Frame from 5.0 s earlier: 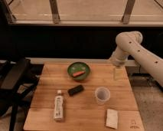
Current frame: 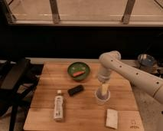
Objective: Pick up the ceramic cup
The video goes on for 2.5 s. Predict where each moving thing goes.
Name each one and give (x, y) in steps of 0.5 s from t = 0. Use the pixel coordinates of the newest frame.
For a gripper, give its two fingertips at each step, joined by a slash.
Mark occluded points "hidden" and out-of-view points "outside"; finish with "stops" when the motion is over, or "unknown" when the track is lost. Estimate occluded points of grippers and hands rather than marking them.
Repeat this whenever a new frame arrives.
white cup: (102, 95) (103, 95) (103, 95) (103, 95) (101, 93) (100, 89)
robot's right gripper: (102, 95)/(94, 81) (102, 95)/(94, 81) (101, 96)/(94, 82) (99, 94)/(94, 84) (97, 90)/(96, 88) (96, 85)/(95, 84)

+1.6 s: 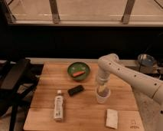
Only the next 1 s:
white cup: (103, 95) (101, 92) (100, 88)
robot's right gripper: (99, 93)/(95, 85) (97, 89)/(96, 88) (96, 84)/(95, 84)

